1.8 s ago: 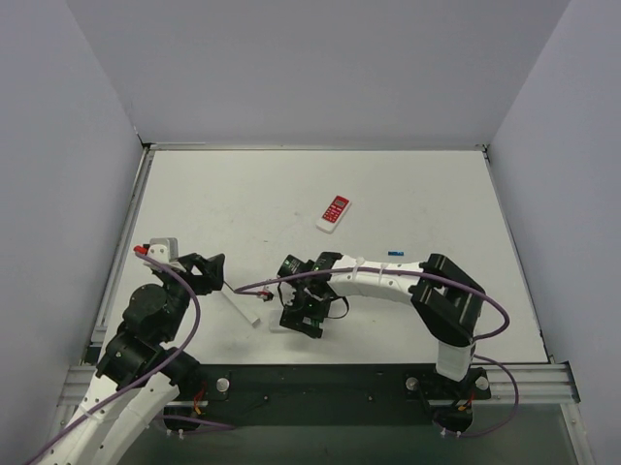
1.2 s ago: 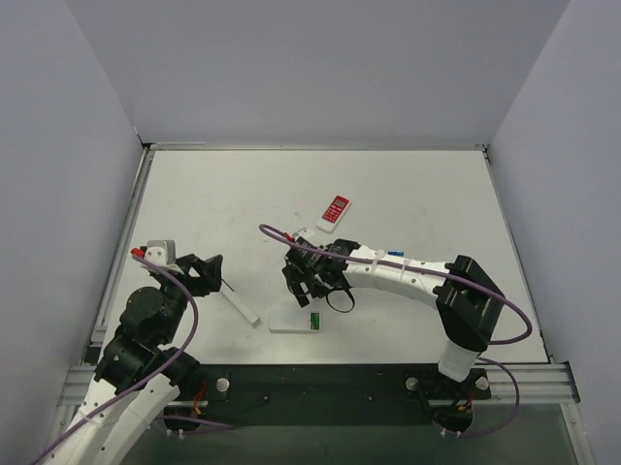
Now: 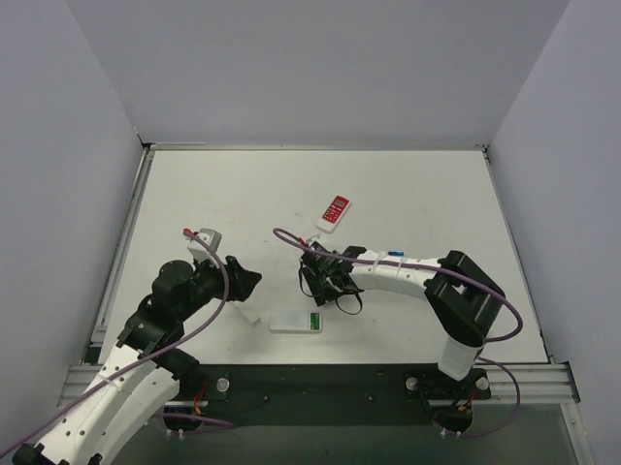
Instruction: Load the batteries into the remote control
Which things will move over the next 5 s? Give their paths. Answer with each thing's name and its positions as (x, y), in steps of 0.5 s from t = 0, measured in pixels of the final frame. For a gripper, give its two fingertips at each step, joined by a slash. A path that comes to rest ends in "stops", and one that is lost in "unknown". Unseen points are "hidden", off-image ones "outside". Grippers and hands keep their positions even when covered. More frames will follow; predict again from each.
robot's left gripper: (240, 269)/(260, 274) (228, 275)/(249, 277) (202, 265)/(225, 265) (195, 264)/(218, 263) stops
robot's right gripper: (322, 299)/(336, 292) (321, 318)/(327, 302) (321, 323)/(321, 306) (319, 326)/(319, 309) (320, 328)/(319, 311) (319, 328)/(318, 312) (318, 331)/(317, 314) (314, 333)/(315, 316) (313, 332)/(317, 316) (313, 327)/(317, 311) (313, 328)/(318, 308)

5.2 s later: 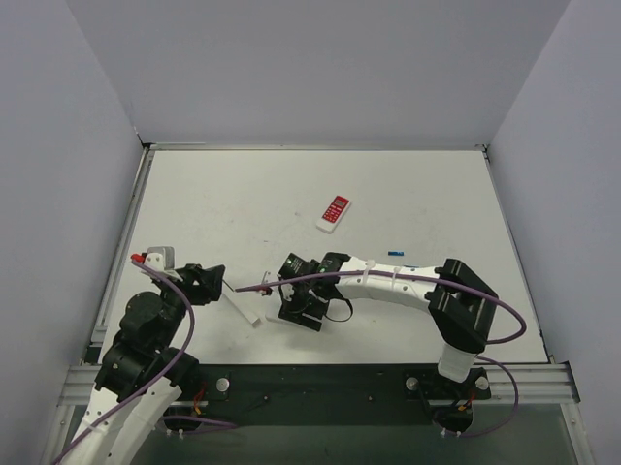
robot's left gripper: (200, 265)/(222, 265) (239, 279)/(259, 280) (266, 297)/(285, 297) (265, 302)/(286, 303) (269, 312)/(287, 313) (270, 315)/(288, 315) (270, 315)/(287, 316) (271, 317)/(285, 317) (272, 317)/(284, 317) (274, 318)/(284, 318) (269, 310)/(287, 310)
robot's right gripper: (310, 326)/(317, 302) (317, 303)/(335, 287) (321, 304)/(343, 294) (320, 304)/(343, 295) (320, 307)/(340, 300) (317, 307)/(332, 304) (317, 310)/(330, 308) (319, 312)/(328, 311) (317, 314)/(324, 313) (317, 315)/(323, 314) (316, 302)/(328, 299)

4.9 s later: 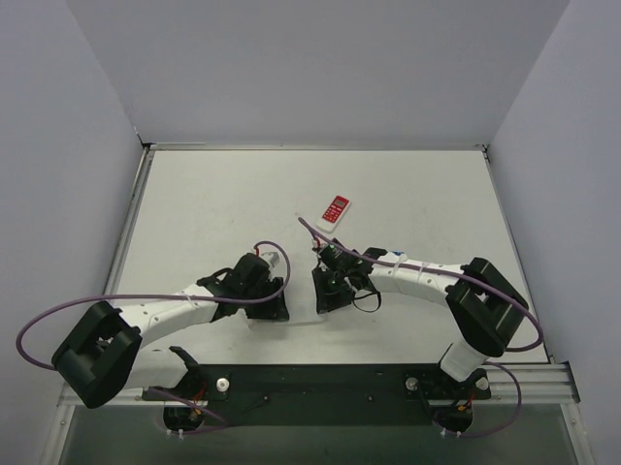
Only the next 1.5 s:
robot's left gripper: (273, 315)/(287, 315) (244, 267)/(270, 264) (152, 241)/(185, 236) (132, 250)/(168, 243)
robot's right gripper: (318, 310)/(326, 309) (354, 249)/(378, 250) (453, 229)/(495, 246) (474, 239)/(518, 259)

